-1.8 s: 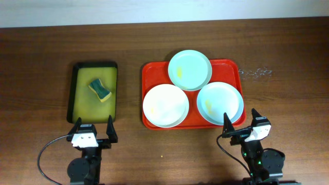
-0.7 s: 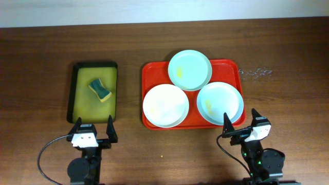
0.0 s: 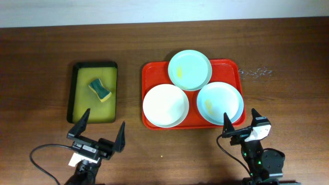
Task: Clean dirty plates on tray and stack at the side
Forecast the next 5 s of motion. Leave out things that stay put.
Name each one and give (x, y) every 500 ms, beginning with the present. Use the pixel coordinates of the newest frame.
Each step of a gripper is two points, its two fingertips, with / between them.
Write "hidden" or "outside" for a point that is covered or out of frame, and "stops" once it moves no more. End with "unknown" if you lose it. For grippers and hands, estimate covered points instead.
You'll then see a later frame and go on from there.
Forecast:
green and yellow sponge: (100, 90) (100, 90) (100, 90) (100, 90) (101, 91) (98, 87) (117, 89) (154, 100) (168, 104) stops
robot's left gripper: (90, 109)/(122, 121) (94, 72)/(121, 76) (87, 83)/(106, 71) (93, 91)/(104, 84) (97, 94)/(104, 90) (92, 75)/(92, 75) (89, 71)/(89, 71) (164, 102)/(164, 102) (148, 91)/(169, 91) (96, 87)/(121, 77) (96, 88)/(121, 77)
robot's right gripper: (226, 114)/(251, 110) (226, 114)/(251, 110) (226, 114)/(251, 110) (226, 114)/(251, 110) (226, 114)/(251, 110) (226, 114)/(251, 110) (226, 114)/(251, 110) (226, 114)/(251, 110) (226, 114)/(251, 110) (233, 134)/(255, 110) (201, 83)/(216, 84)

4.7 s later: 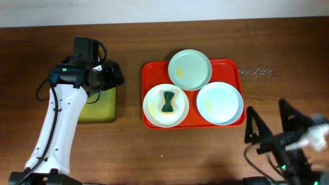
green and yellow sponge: (168, 102) (168, 102) (168, 102) (168, 102) (172, 104) (170, 104) (168, 104) (160, 103) (159, 102) (166, 102) (158, 100)
robot's left gripper: (96, 87)/(121, 77) (96, 88)/(121, 77) (96, 88)/(121, 78) (144, 97)/(151, 97) (168, 107)/(173, 107) (163, 100)/(171, 101) (166, 103)/(171, 103) (152, 102)/(152, 102) (161, 106)/(161, 106) (165, 98)/(165, 98) (148, 93)/(148, 93)
robot's right gripper: (249, 103)/(279, 98) (184, 99)/(194, 100) (186, 104)/(191, 104) (188, 106)/(188, 106) stops

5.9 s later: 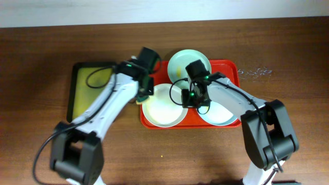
green and yellow sponge: (144, 96) (112, 92) (93, 89) stops
white plate: (164, 105) (174, 83) (180, 72) (180, 77) (180, 83) (192, 83) (223, 76) (254, 70) (261, 68) stops
pale green plate: (189, 70) (189, 70) (189, 70) (189, 70) (189, 70) (189, 70) (189, 70) (189, 70) (189, 70) (189, 70) (177, 78)
robot's left gripper: (141, 92)/(141, 92) (89, 85)/(89, 85) stops
robot's right gripper: (187, 105)/(187, 105) (187, 69)/(187, 69) (180, 67)/(180, 67) (223, 39)/(224, 39) (182, 66)/(182, 66) (228, 65)/(228, 65) (280, 74)/(280, 74) (281, 64)/(291, 71) (205, 58)/(216, 57) (206, 68)/(213, 68) (198, 75)/(198, 75)

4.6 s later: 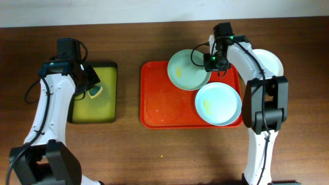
green and yellow sponge: (94, 89) (94, 88) (98, 91) (100, 95) (106, 83) (134, 82) (155, 88) (163, 96) (163, 102) (163, 108) (161, 103)
pale green plate: (189, 70) (174, 80) (167, 92) (163, 95) (159, 93) (158, 91) (160, 95) (164, 100) stops
robot's left gripper: (90, 84)/(90, 84) (90, 83)/(90, 83) (93, 86)/(93, 86) (96, 90)/(96, 90) (95, 82)/(95, 82) (130, 83)/(130, 83) (157, 83)/(157, 83) (167, 95)/(167, 95) (148, 95)/(148, 95) (161, 105)/(161, 105) (151, 89)/(151, 89)
robot's right gripper: (206, 69)/(212, 68) (193, 80)/(193, 80) (187, 90)/(187, 90) (182, 95)/(182, 95) (179, 93)/(180, 93) (178, 90)/(178, 90) (184, 99)/(184, 99) (188, 99)/(188, 99) stops

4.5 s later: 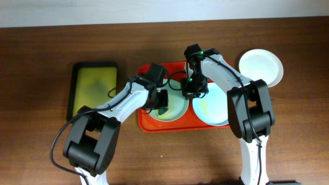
green and yellow sponge: (163, 108) (161, 103) (159, 98) (136, 93) (113, 87) (103, 86) stops
pale green plate: (167, 100) (167, 100) (167, 100) (174, 88) (182, 76) (183, 70) (179, 71) (177, 72) (176, 75) (190, 65) (189, 77)
robot's left gripper: (161, 105)/(161, 105) (151, 89)/(151, 89) (153, 95)/(153, 95) (142, 79)/(142, 79) (99, 81)/(99, 81) stops
robot's right gripper: (188, 99)/(188, 99) (188, 99)/(188, 99) (188, 99)/(188, 99) (188, 96)/(188, 96) (196, 67)/(196, 67) (188, 56)/(188, 56) (191, 59)/(191, 59) (201, 56)/(201, 56) (198, 60)/(198, 60) (215, 63)/(215, 63) (209, 67)/(209, 67)

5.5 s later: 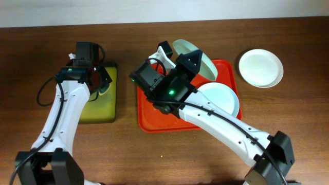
green and yellow sponge: (103, 86) (103, 86) (103, 86) (103, 86) (103, 86) (103, 86) (103, 86) (103, 85) (102, 85) (105, 89) (124, 79)
pale green plate: (195, 60) (241, 61) (268, 56) (261, 68) stops
light blue plate: (216, 104) (216, 104) (216, 104) (216, 104) (216, 104) (213, 104) (207, 104) (194, 104) (167, 102) stops
robot's left gripper: (98, 82)/(98, 82) (98, 82)/(98, 82) (98, 82)/(98, 82) (98, 81)/(98, 81) (98, 81)/(98, 81) (98, 81)/(98, 81) (98, 81)/(98, 81) (98, 81)/(98, 81) (96, 84)/(96, 84) (98, 78)/(98, 78) (124, 74)/(124, 74)
robot's right gripper: (200, 52)/(200, 52) (248, 63)/(248, 63) (285, 70)/(285, 71) (276, 69)/(282, 75) (233, 99)/(240, 100) (229, 102)/(234, 102) (224, 100)/(232, 100) (207, 102)/(207, 102) (188, 100)/(188, 100) (187, 98)/(187, 98) (188, 93)/(188, 93)

